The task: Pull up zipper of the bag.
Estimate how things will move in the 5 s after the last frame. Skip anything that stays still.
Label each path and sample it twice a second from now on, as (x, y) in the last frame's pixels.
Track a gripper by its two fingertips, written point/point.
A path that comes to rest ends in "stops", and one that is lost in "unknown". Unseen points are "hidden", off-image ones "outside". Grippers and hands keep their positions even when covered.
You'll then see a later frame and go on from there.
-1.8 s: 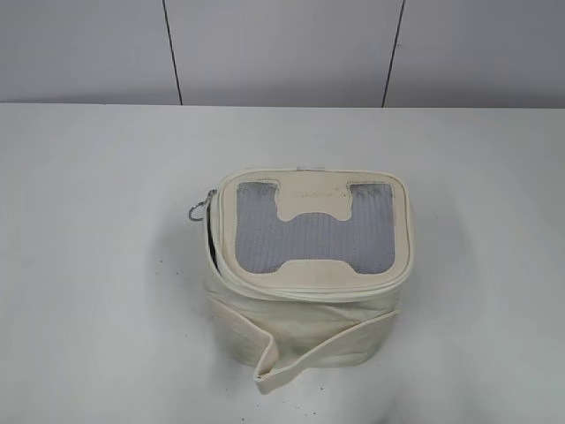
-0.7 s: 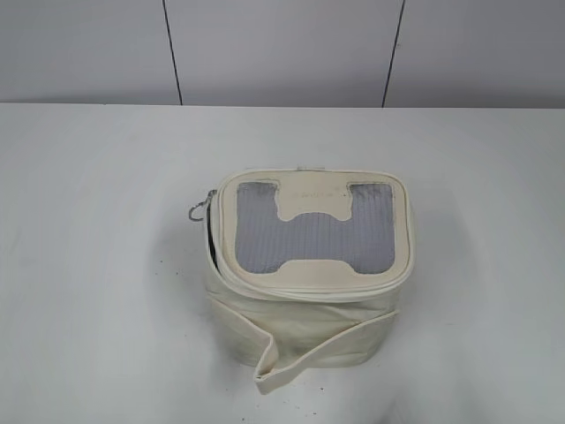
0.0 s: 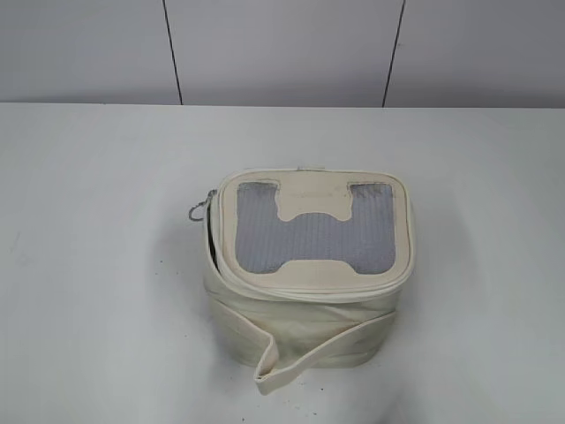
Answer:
metal ring zipper pull: (200, 208) (200, 208) (200, 208) (200, 208) (200, 208) (200, 204) (212, 192) (213, 188) (213, 188) (206, 197) (200, 199)
robot's left gripper: outside outside (86, 185)/(102, 187) (113, 160)/(128, 165) (118, 163)/(133, 168) (119, 164)/(134, 169) (144, 171)/(161, 192) (156, 130)/(188, 143) (157, 132)/(190, 141) (157, 136)/(189, 146) (137, 156)/(164, 179)
robot's right gripper: outside (556, 211)/outside (411, 153)/(427, 129) (277, 152)/(284, 130) (241, 163)/(252, 144) (252, 199)/(261, 182) (254, 196)/(256, 194) (253, 192)/(255, 190) (256, 194)/(259, 189) (253, 197)/(266, 180) (255, 194)/(263, 183)

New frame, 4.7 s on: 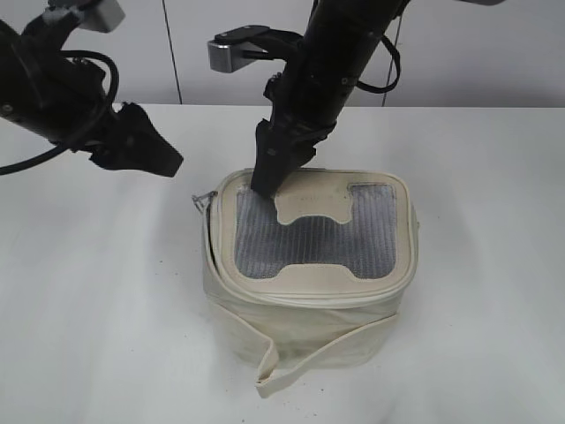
cream fabric bag with mesh lid: (309, 269) (309, 269) (308, 269) (308, 269) (308, 269) (308, 269) (307, 270) (305, 270) (303, 271) (302, 270) (294, 264)
metal ring zipper pull: (202, 201) (199, 199) (197, 197) (197, 197) (197, 197) (197, 196) (194, 198) (186, 208) (179, 217) (174, 214) (174, 191)
robot's left gripper: (147, 148)/(178, 164) (144, 159)/(168, 187) (143, 151)/(159, 191) (167, 149)/(171, 198) (187, 164)/(185, 215) (200, 172)/(199, 213) (195, 194)/(195, 201) (189, 211)/(189, 212) (174, 224)/(174, 224) (173, 218)/(173, 218) (170, 196)/(170, 197)
robot's right gripper: (254, 197)/(266, 180) (258, 191)/(262, 185) (260, 190)/(261, 188) (260, 190)/(261, 188) (260, 190)/(261, 188) (260, 190)/(261, 188) (260, 190)/(261, 188) (259, 190)/(261, 188) (253, 192)/(255, 190) (251, 194)/(253, 192) (254, 179)/(256, 178)

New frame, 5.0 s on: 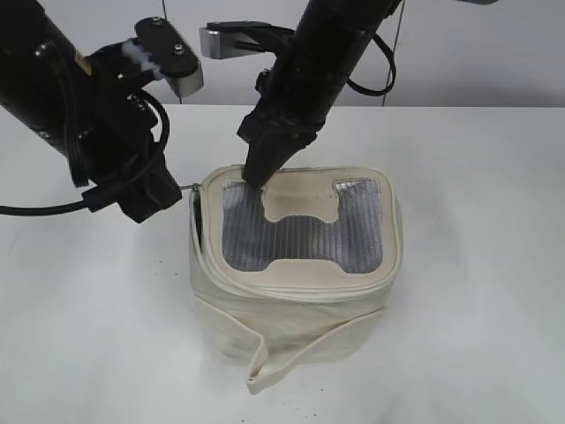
cream fabric bag with mesh lid: (294, 264) (289, 257) (291, 255) (292, 252) (293, 251) (294, 250) (290, 252) (287, 254) (289, 255) (285, 251) (287, 251)
metal ring zipper pull: (175, 192) (170, 187) (174, 183) (177, 179) (177, 175) (179, 171) (180, 173) (177, 181) (172, 196) (165, 244) (197, 277)
metal ring zipper pull: hidden (397, 220) (401, 224) (404, 227) hidden hidden hidden hidden hidden hidden (390, 208)
robot's left gripper: (170, 198)/(170, 198) (166, 198)/(167, 198) (173, 204)/(173, 204) (176, 182)/(176, 182) (176, 178)/(176, 178) (179, 173)/(179, 173) (180, 175)/(180, 175) (180, 178)/(180, 178) (170, 206)/(170, 206) (154, 257)/(154, 257) (189, 301)/(189, 301)
robot's right gripper: (253, 181)/(255, 180) (251, 171)/(254, 170) (263, 168)/(266, 167) (266, 163)/(269, 162) (267, 160)/(278, 148) (238, 151)/(247, 129) (231, 173)/(237, 158) (234, 173)/(236, 168) (234, 166)/(236, 163) (240, 157)/(243, 154) (242, 154)/(245, 152)

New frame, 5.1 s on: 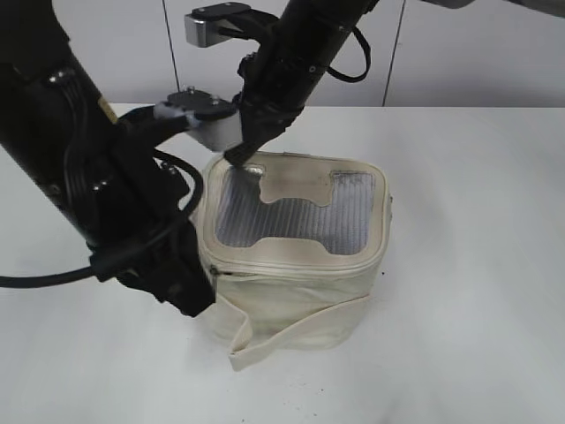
metal ring zipper pull: (203, 282) (281, 287) (291, 280) (300, 274) (288, 289) (279, 301) (275, 302) stops
robot's left gripper: (198, 308)/(198, 308) (295, 303)/(295, 303) (317, 317)/(317, 317) (291, 277)/(307, 308) (280, 197)/(304, 232) (221, 90)/(251, 111) (281, 94)/(304, 112) (322, 137)/(340, 151) (330, 161)/(347, 174) (336, 169)/(337, 170) (333, 166)/(334, 168)
robot's right gripper: (242, 155)/(246, 152) (243, 157)/(246, 154) (244, 158)/(247, 155) (248, 156)/(254, 150) (256, 149)/(277, 136) (337, 98)/(360, 92) (378, 97)/(402, 93) (406, 125)/(431, 121) (427, 160)/(453, 156) (460, 218)/(489, 210) (415, 231)/(439, 213)

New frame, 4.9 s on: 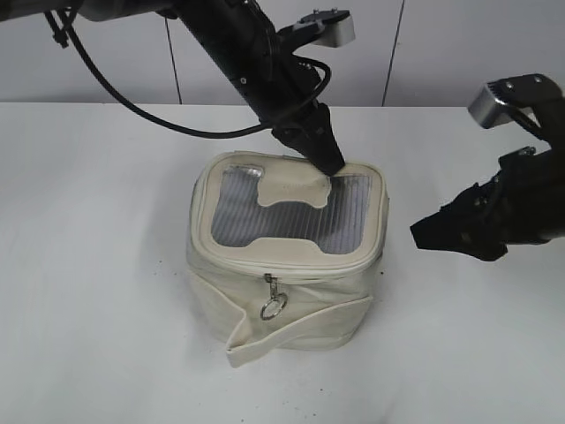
cream fabric bag with mesh lid: (286, 251) (283, 250) (282, 250) (282, 250) (282, 252) (275, 252) (272, 252) (273, 251) (273, 249) stops
metal ring zipper pull: (274, 300) (270, 299) (269, 299) (268, 301) (262, 303) (235, 298) (230, 295) (242, 294) (237, 292) (243, 293) (250, 296)
metal ring zipper pull: (387, 216) (384, 215) (385, 211) (391, 214) (385, 259) (322, 296) (278, 309) (257, 296) (245, 292) (251, 301) (268, 298)
robot's left gripper: (334, 168)/(335, 170) (330, 165)/(332, 166) (329, 165)/(331, 166) (327, 165)/(329, 167) (328, 167)/(330, 168) (327, 172)/(329, 173) (323, 175)/(325, 176) (322, 165)/(324, 166) (322, 162)/(324, 163) (321, 158)/(322, 159) (313, 111)/(332, 120)
robot's right gripper: (422, 238)/(447, 224) (388, 232)/(408, 212) (372, 215)/(383, 206) (393, 221)/(393, 221) (416, 275)/(416, 275) (356, 349)/(356, 349) (259, 322)/(260, 321) (252, 291)/(252, 290) (215, 298)/(215, 297) (225, 305)/(243, 292) (309, 242)/(358, 220)

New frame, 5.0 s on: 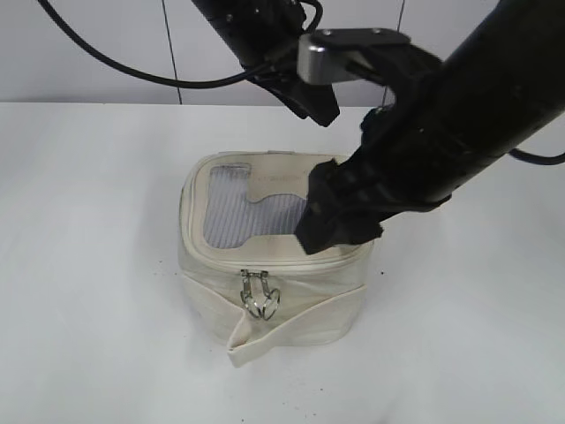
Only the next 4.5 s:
robot's left gripper: (313, 111)/(332, 120) (222, 56)/(245, 72) (23, 3)/(58, 9) outside outside stops
robot's right gripper: (309, 242)/(358, 220) (435, 179)/(487, 172) (534, 170)/outside outside outside outside stops

